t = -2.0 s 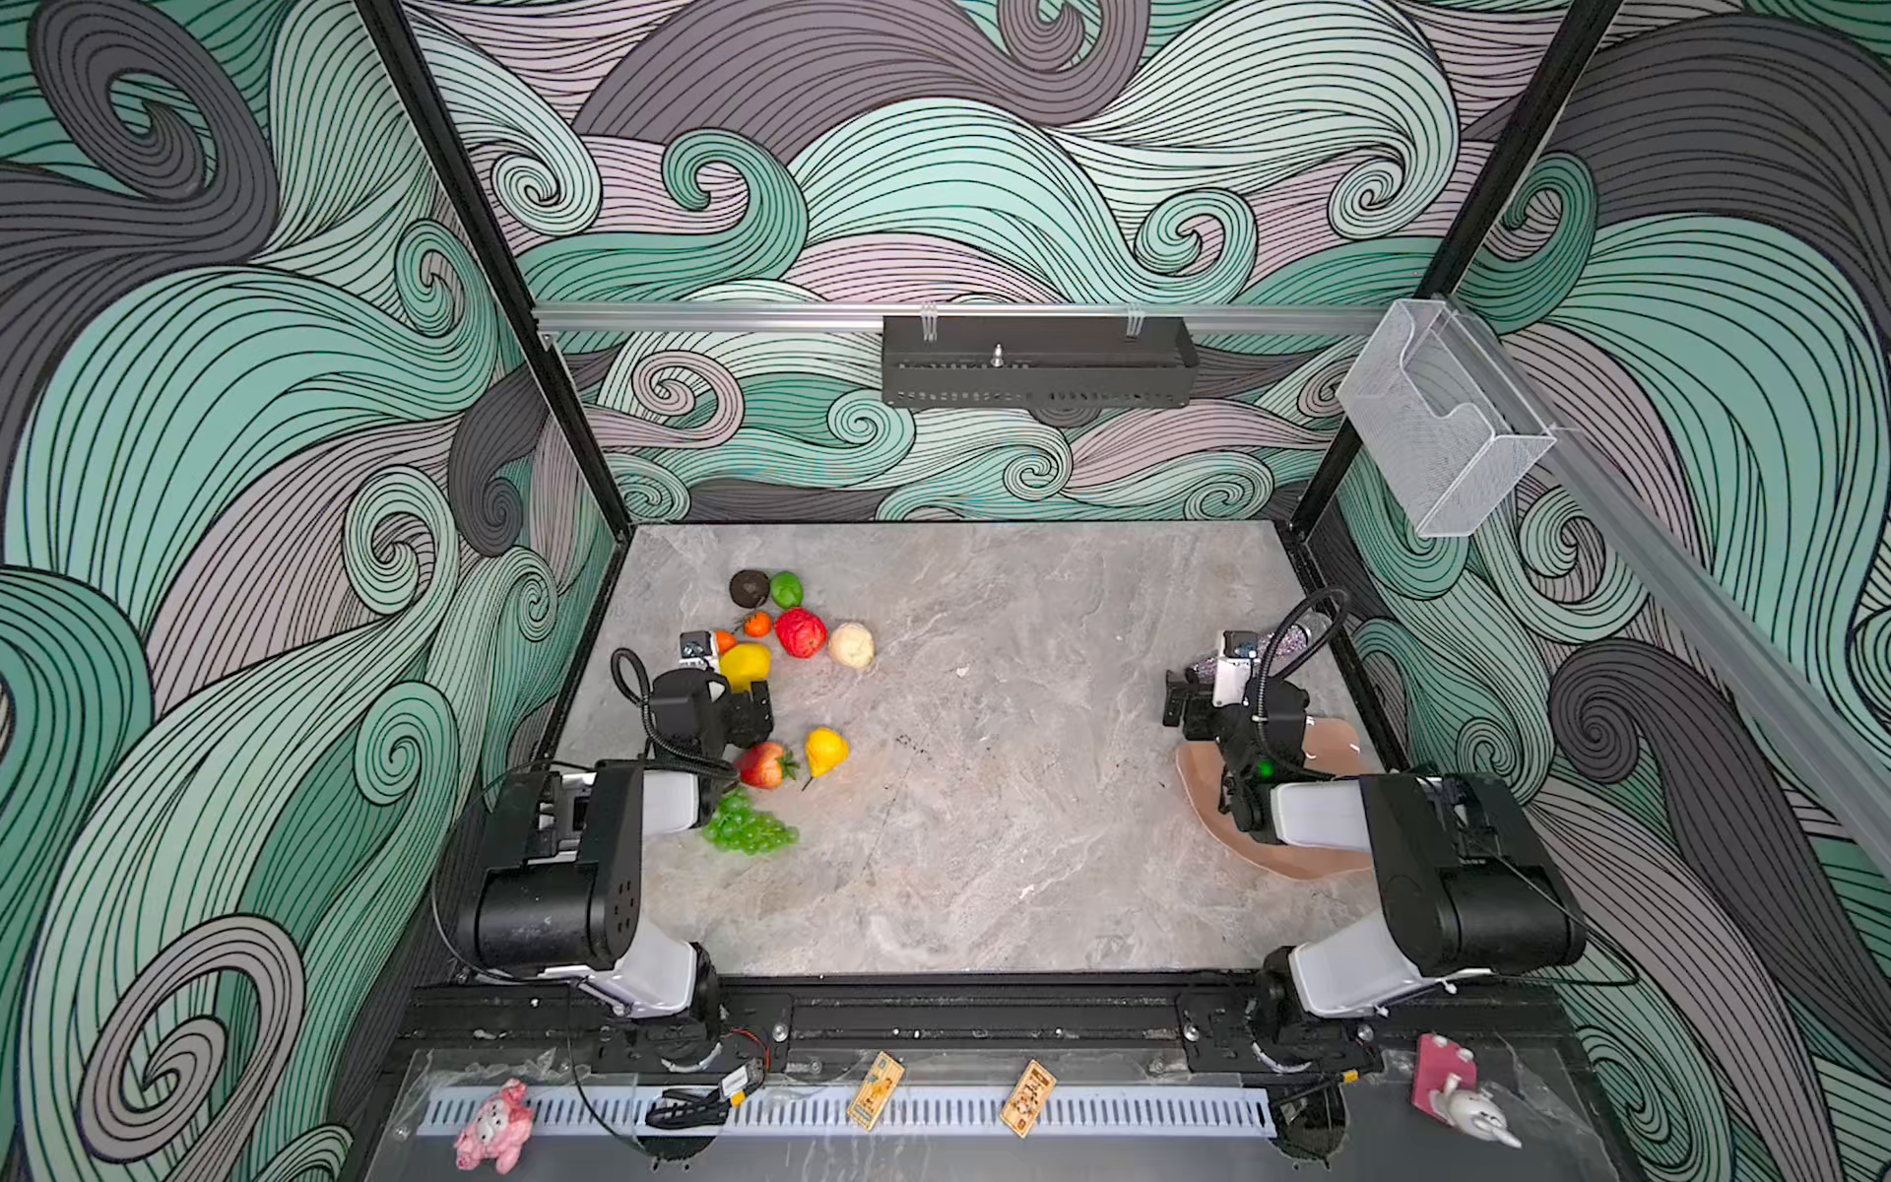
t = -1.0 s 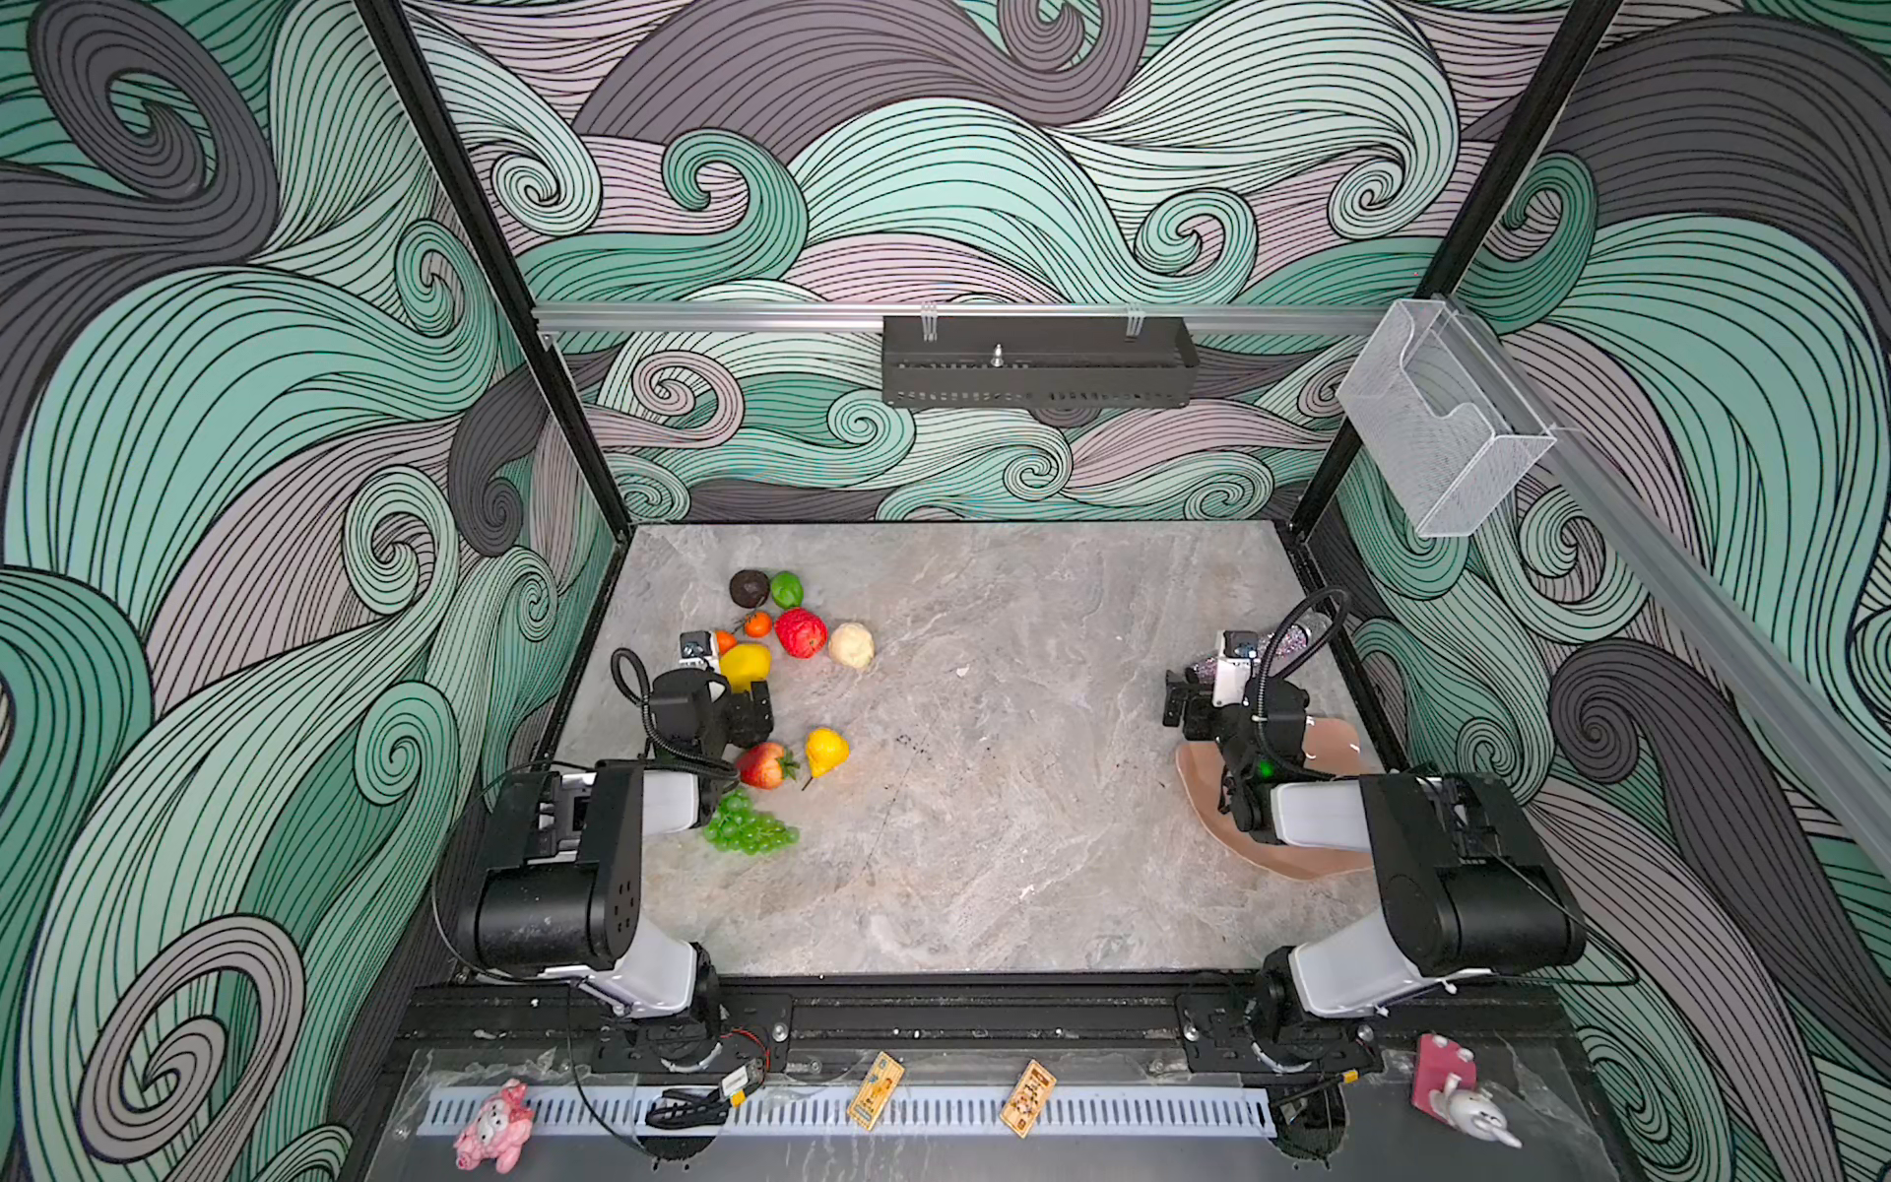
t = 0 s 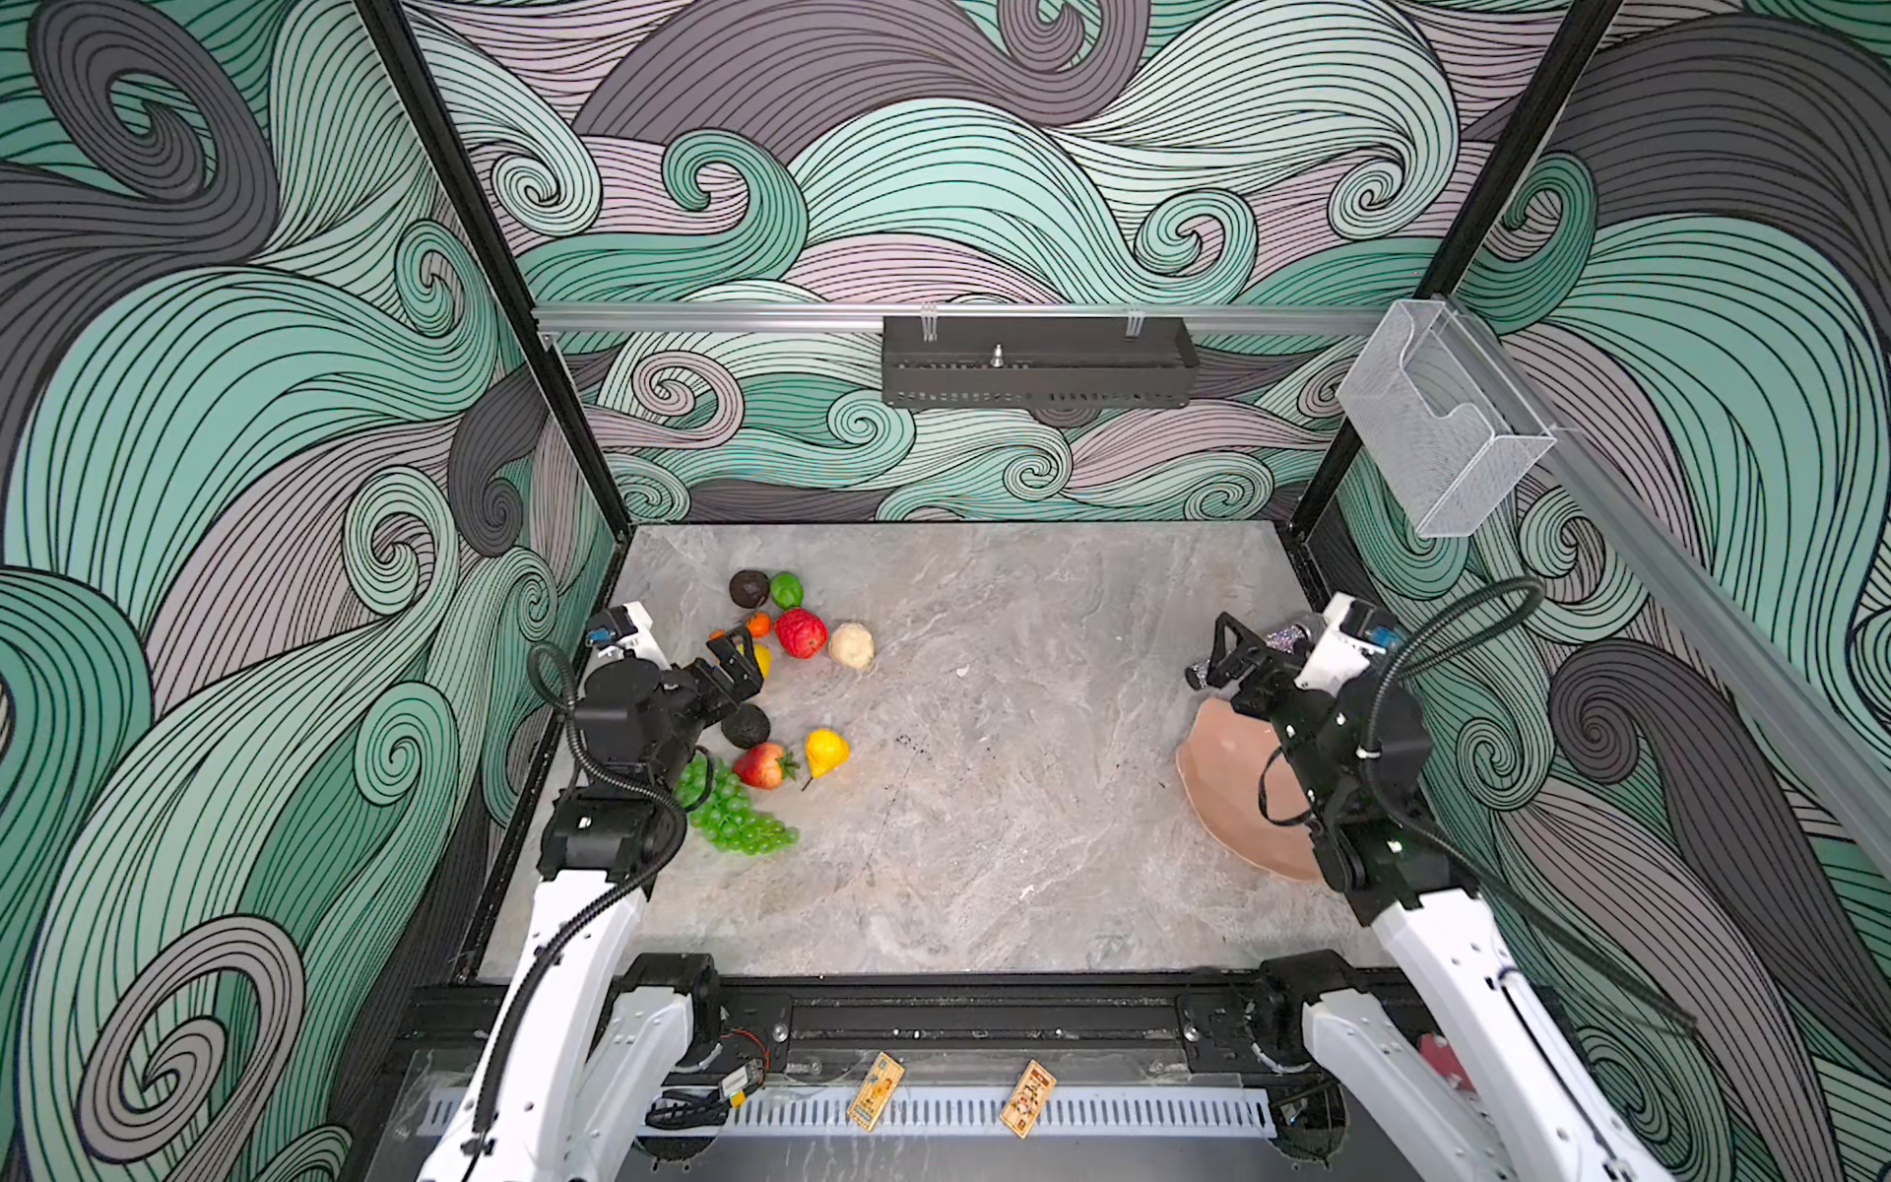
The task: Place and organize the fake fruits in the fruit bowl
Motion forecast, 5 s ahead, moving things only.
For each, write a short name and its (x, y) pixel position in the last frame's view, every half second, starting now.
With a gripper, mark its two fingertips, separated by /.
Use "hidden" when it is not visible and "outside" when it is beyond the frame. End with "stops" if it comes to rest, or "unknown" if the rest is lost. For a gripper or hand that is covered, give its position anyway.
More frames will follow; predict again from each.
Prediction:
pink scalloped bowl: (1279, 789) (1279, 789) (1279, 789) (1279, 789) (1278, 788) (1243, 775) (1101, 738) (1024, 725) stops
left gripper: (718, 635)/(748, 632) (751, 694)/(780, 703) (799, 715)/(824, 730) (808, 721)/(831, 735) (811, 721)/(834, 733) (816, 721)/(839, 733) (809, 722)/(832, 732) (784, 729)/(807, 731) stops
right gripper: (1220, 618)/(1244, 629) (1206, 727)/(1226, 721) (1162, 764)/(1174, 744) (1154, 775)/(1165, 755) (1148, 777)/(1171, 771) (1135, 777)/(1156, 767) (998, 778)/(1019, 763) (935, 776)/(956, 762) (957, 762)/(978, 751) (1053, 714)/(1062, 688) (1028, 730)/(1040, 706)

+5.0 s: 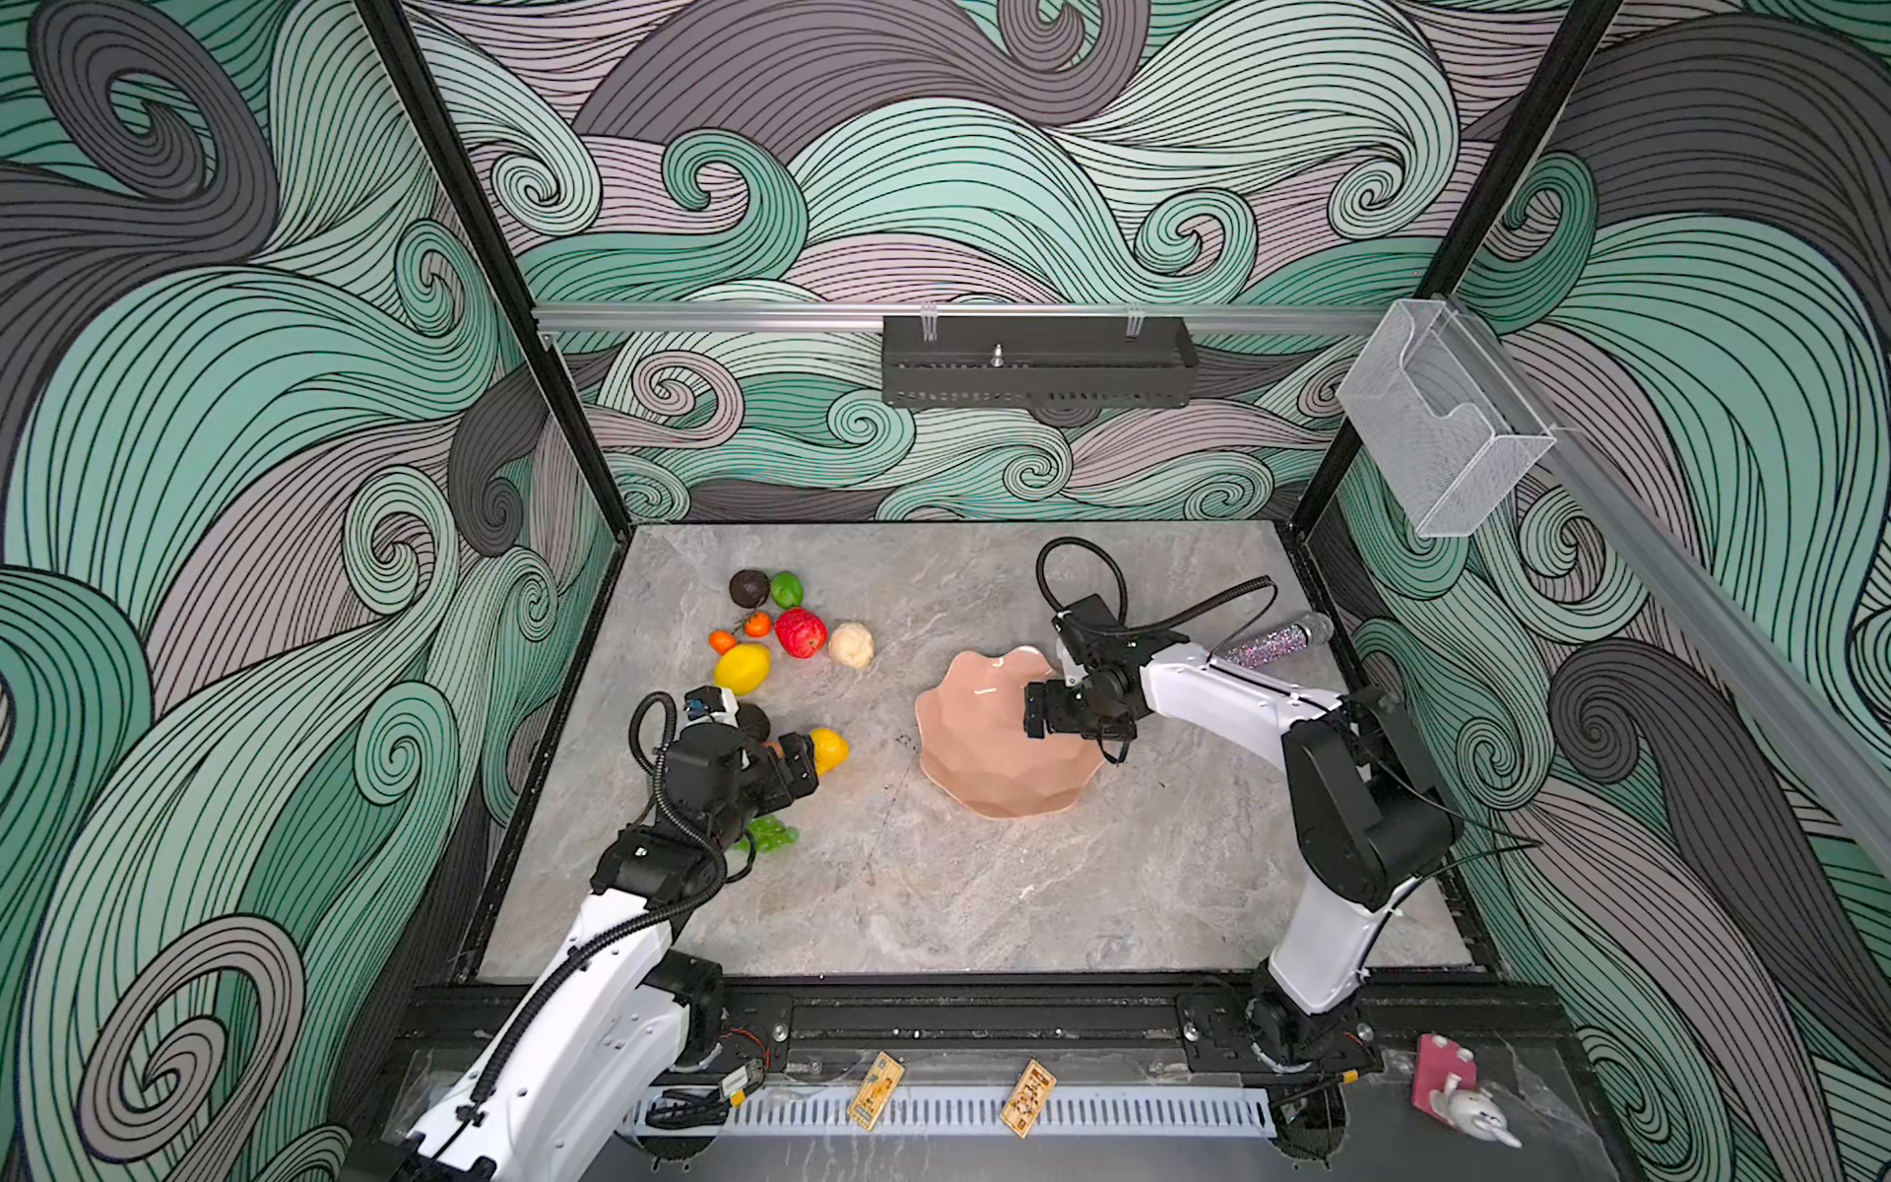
cream pear: (851, 644) (851, 644) (851, 644) (851, 644) (851, 644) (851, 644) (851, 644) hidden (1028, 680) (1034, 703) (1045, 720)
left gripper: (783, 739)/(807, 736) (789, 733)/(813, 730) (830, 629)/(863, 632) (824, 656)/(887, 638) (824, 668)/(887, 653) (830, 665)/(880, 653) (836, 654)/(882, 646) (875, 642)/(921, 651) (965, 652)/(1000, 691) (1025, 683)/(1055, 730) (1032, 699)/(1063, 753)
right gripper: (1028, 730)/(1040, 706) (1037, 733)/(1046, 706) (1090, 786)/(1084, 748) (1099, 783)/(1090, 742) (1093, 783)/(1081, 742) (1096, 786)/(1084, 745) (1102, 775)/(1087, 731) (1110, 751)/(1084, 704) (1107, 745)/(1068, 700) (1096, 739)/(1052, 686) (1064, 739)/(1035, 694)

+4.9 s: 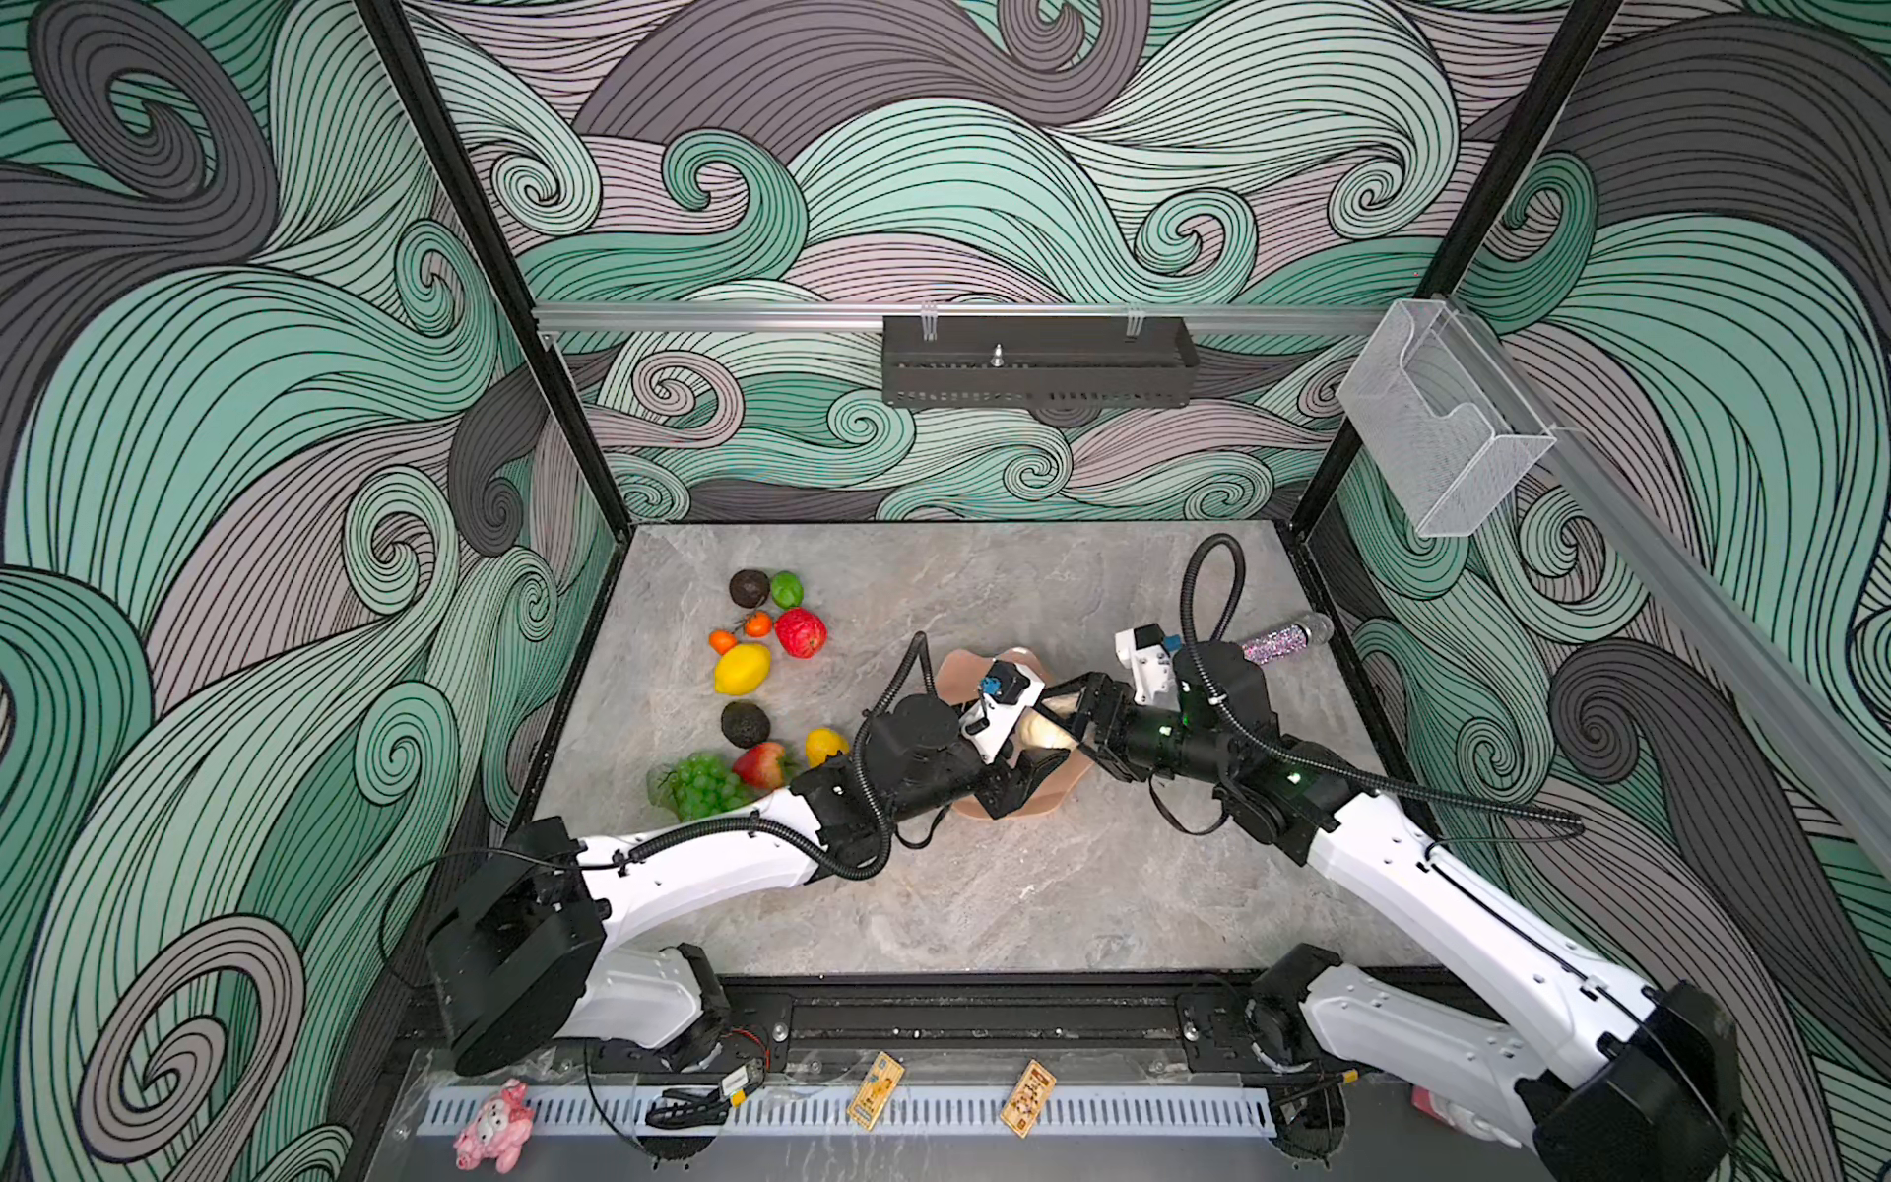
cream pear: (1046, 724) (1044, 710) hidden hidden hidden hidden hidden hidden (978, 754) stops
left gripper: (1043, 700)/(1070, 751) (1001, 696)/(1044, 760) (885, 723)/(932, 752) (814, 745)/(861, 748) (806, 748)/(852, 751) (801, 748)/(845, 751) (801, 748)/(845, 751) (801, 748)/(843, 751) (796, 724)/(838, 727) (789, 683)/(839, 676) (780, 638)/(842, 618)
right gripper: (1067, 742)/(1037, 697) (1057, 730)/(1028, 686) (1017, 740)/(1005, 697) (983, 754)/(982, 716) (971, 763)/(978, 732) (962, 769)/(988, 745) (956, 771)/(994, 749) (952, 769)/(996, 751) (964, 755)/(976, 716) (1014, 766)/(1007, 718) (1075, 786)/(1058, 739)

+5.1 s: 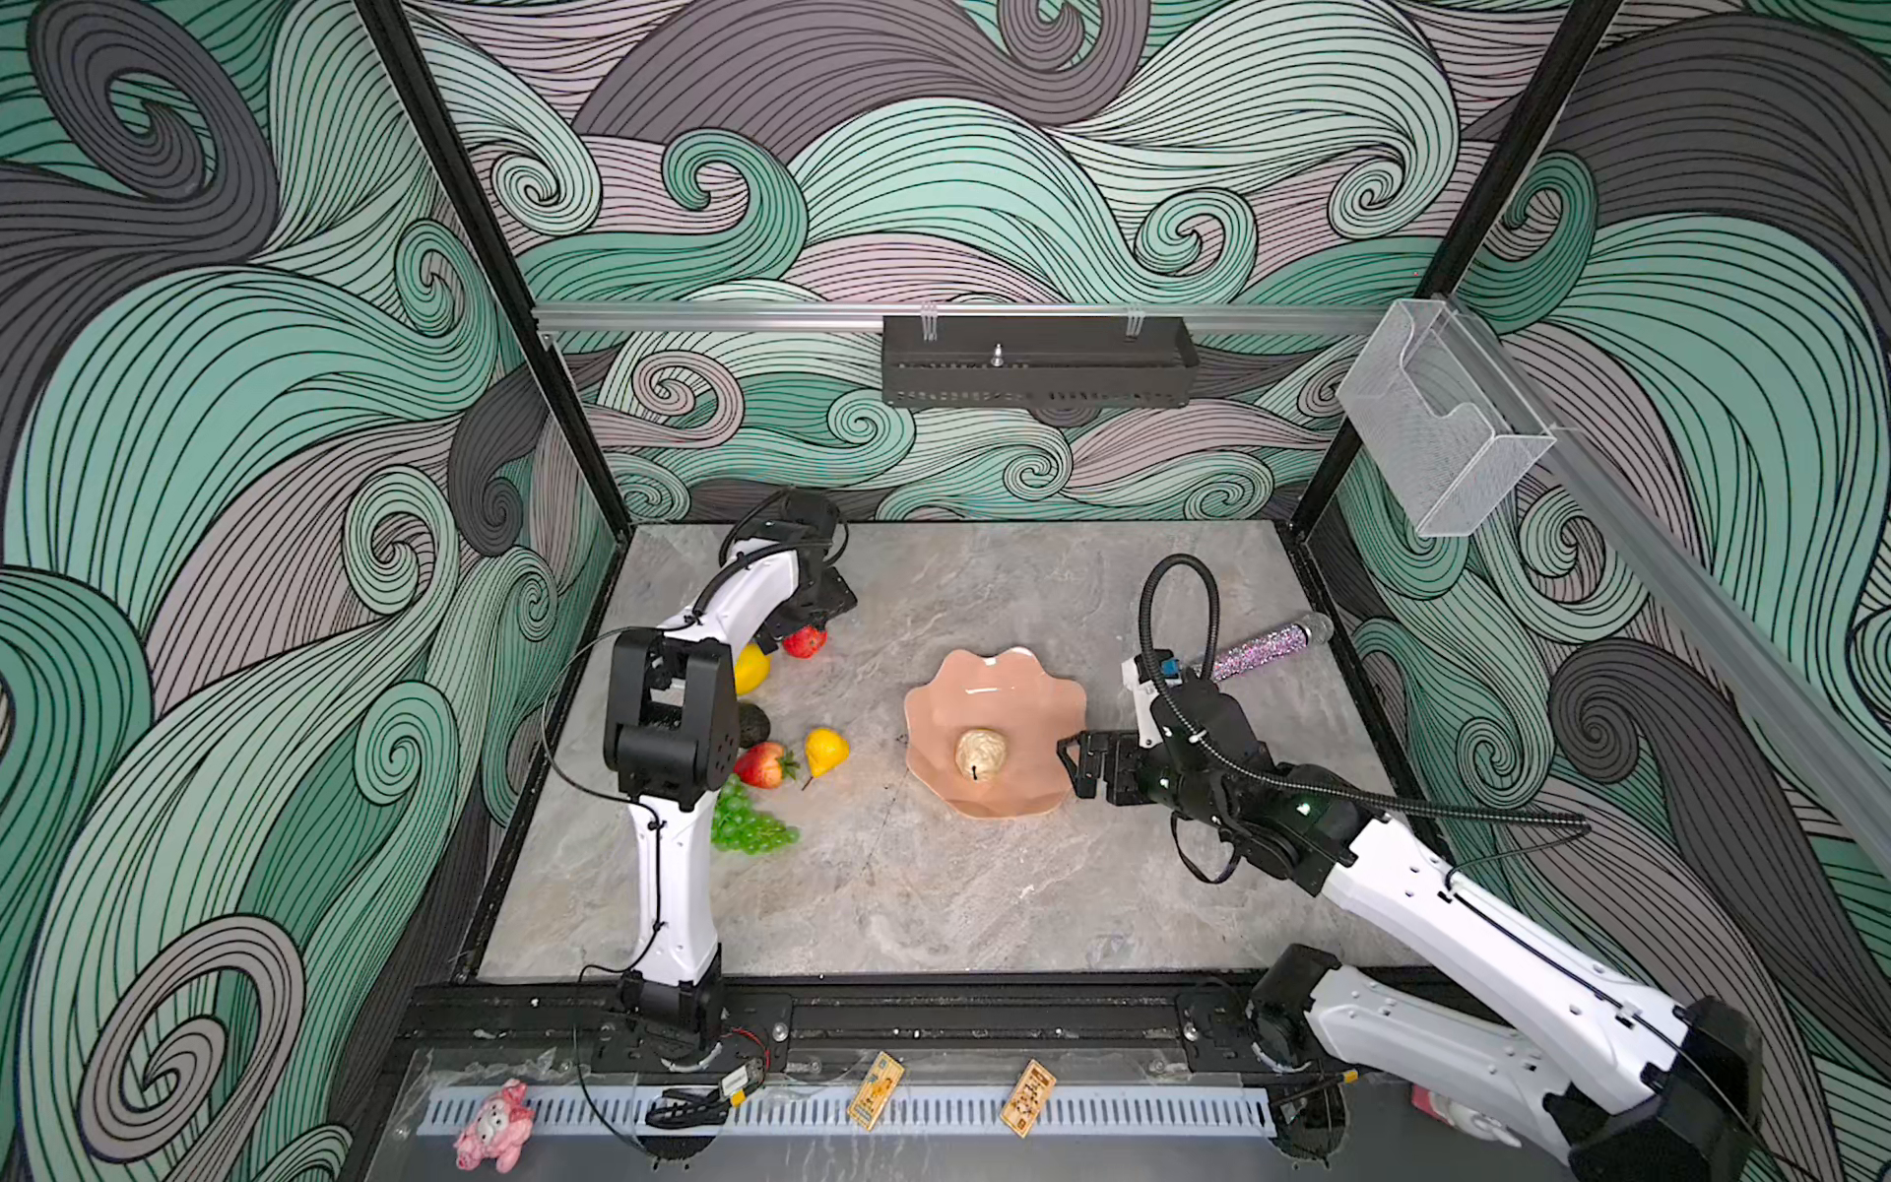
red apple: (801, 632) (801, 632) (801, 632) (808, 642) (880, 665) (960, 691) (984, 712) (1008, 733) (1030, 744) (1031, 705) (1017, 690)
left gripper: (777, 641)/(842, 621) (774, 652)/(837, 632) (777, 653)/(830, 632) (784, 663)/(835, 637) (862, 662)/(903, 677) (949, 661)/(978, 721) (978, 679)/(1004, 741) (1006, 697)/(1030, 762) (1016, 714)/(1040, 780) (914, 727)/(956, 772) (843, 740)/(894, 760)
right gripper: (1075, 789)/(1058, 742) (1078, 792)/(1060, 744) (1075, 792)/(1058, 745) (1080, 787)/(1063, 740) (1084, 766)/(1057, 716) (1086, 746)/(1048, 693) (1072, 752)/(1041, 704) (1058, 759)/(1034, 715) (1046, 761)/(1028, 719) (1035, 730)/(1019, 686) (1008, 712)/(1004, 670)

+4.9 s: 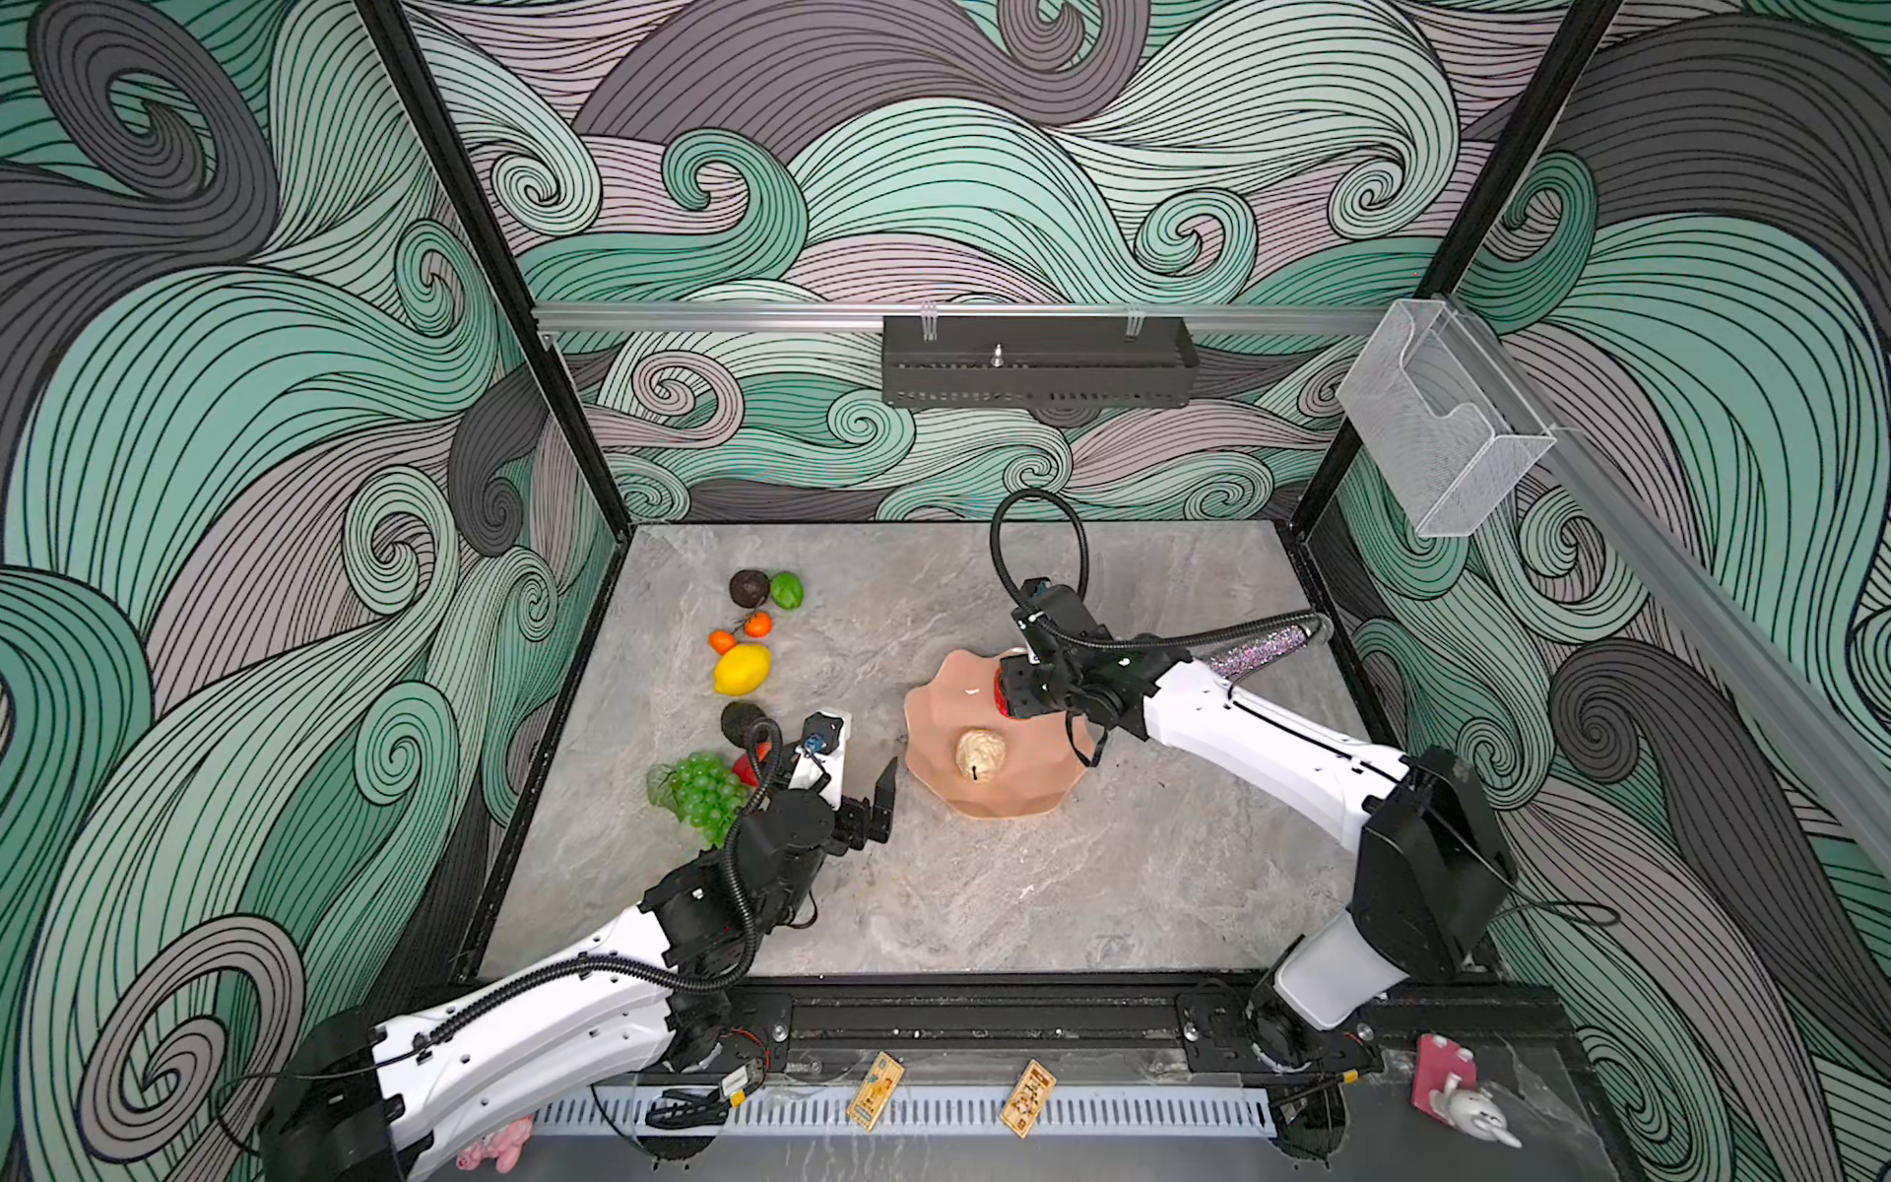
left gripper: (845, 739)/(895, 759) (830, 749)/(884, 766) (818, 756)/(875, 771) (818, 756)/(875, 771) (818, 756)/(875, 771) (818, 756)/(872, 771) (814, 719)/(865, 729) (805, 657)/(853, 658) (721, 674)/(792, 636) stops
right gripper: (1011, 712)/(1004, 668) (989, 714)/(1004, 683) (973, 717)/(1005, 695) (975, 725)/(1007, 699) (972, 730)/(1011, 703) (966, 732)/(1017, 703) (984, 730)/(1017, 693) (1018, 725)/(1014, 677) (1061, 791)/(1046, 743) (1066, 802)/(1049, 755) (1068, 814)/(1051, 767)

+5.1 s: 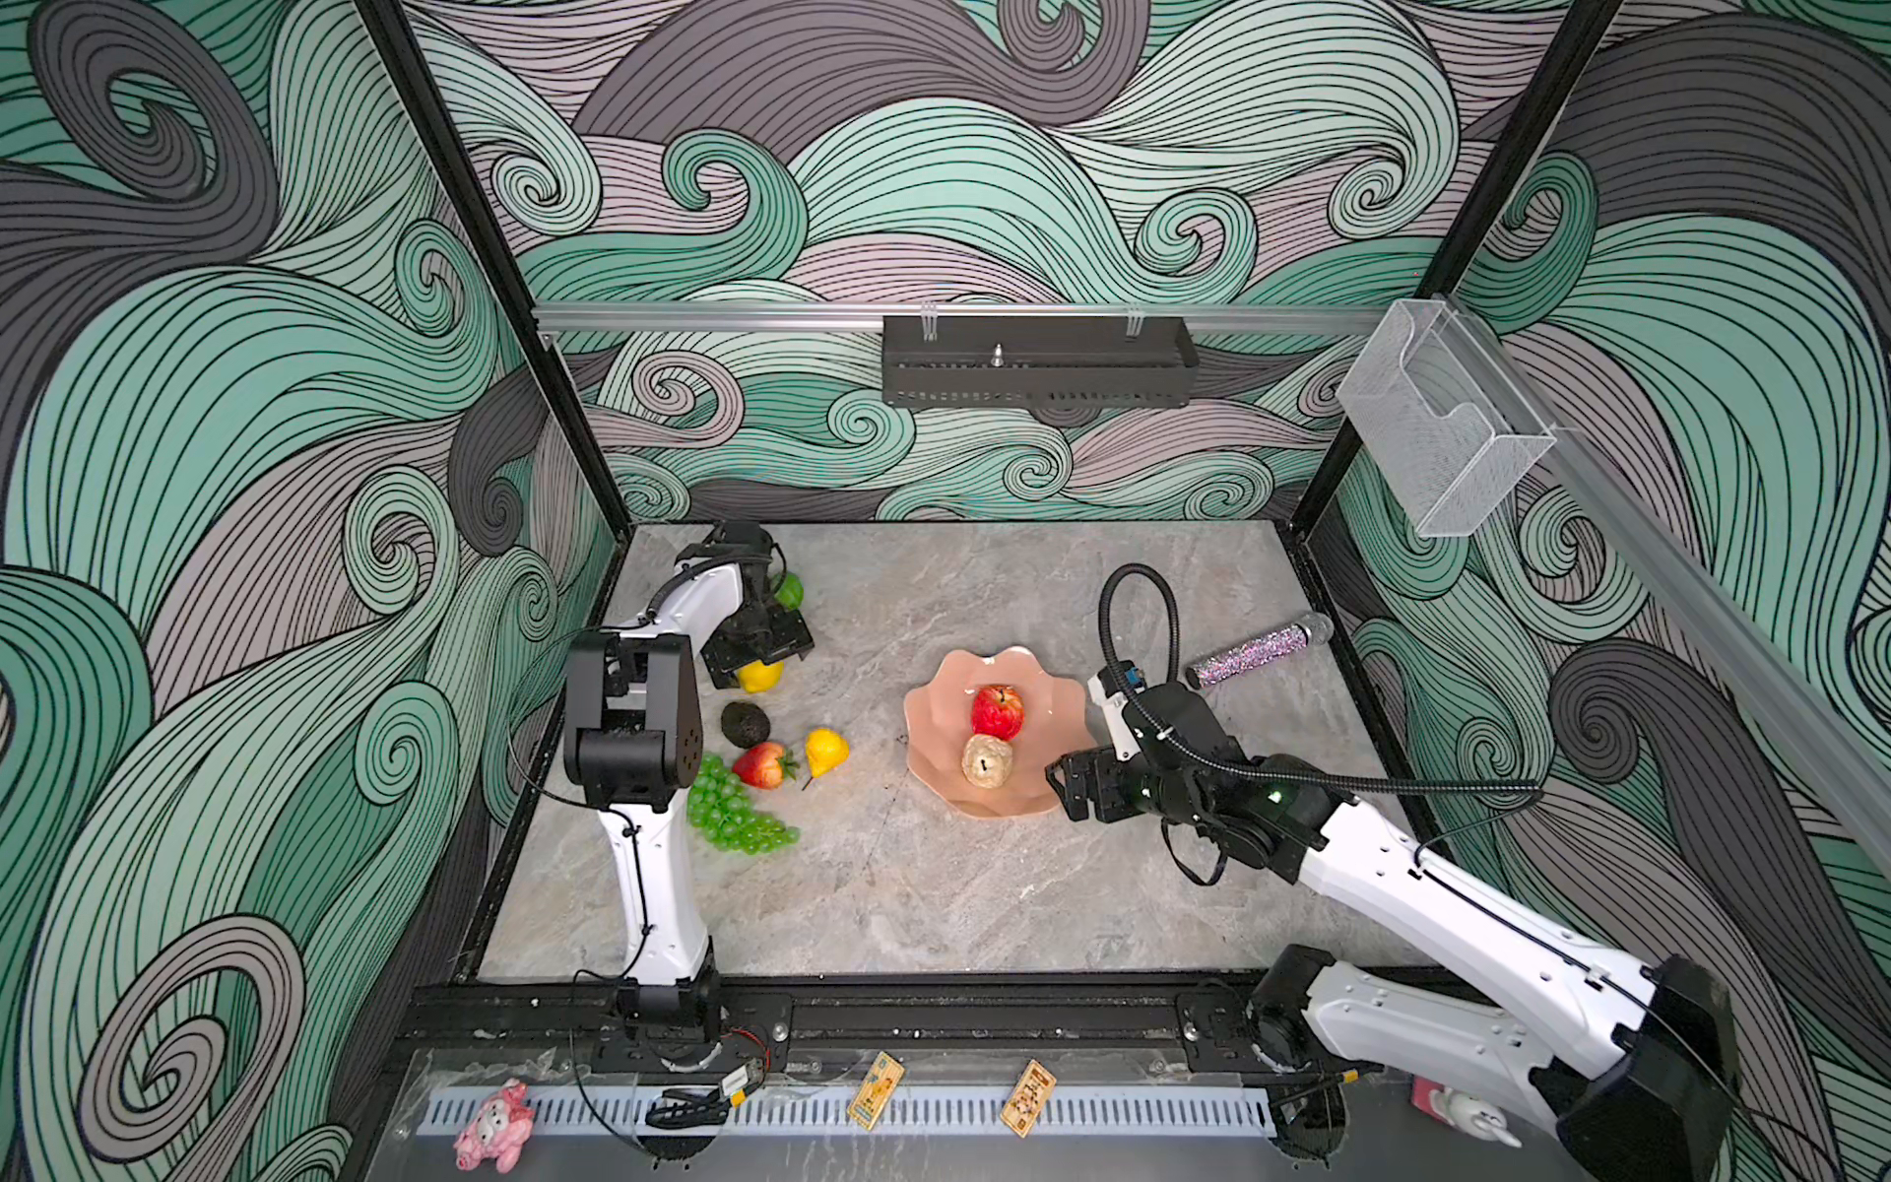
yellow lemon: (756, 668) (764, 663) (779, 656) (940, 662) (1037, 725) (1041, 735) (1043, 737) (1053, 733) (1045, 745) stops
left gripper: (727, 680)/(801, 650) (737, 677)/(793, 653) (752, 677)/(803, 648) (919, 635)/(955, 689) (1030, 693)/(1049, 755) (1037, 701)/(1053, 764) (1013, 702)/(1033, 763) (912, 699)/(951, 740) (887, 703)/(927, 733) stops
right gripper: (1067, 816)/(1049, 768) (1064, 816)/(1046, 768) (1069, 810)/(1052, 763) (1078, 779)/(1049, 727) (1076, 763)/(1043, 713) (1066, 764)/(1037, 719) (1058, 764)/(1034, 722) (1059, 762)/(1041, 718) (1051, 771)/(1034, 730) stops

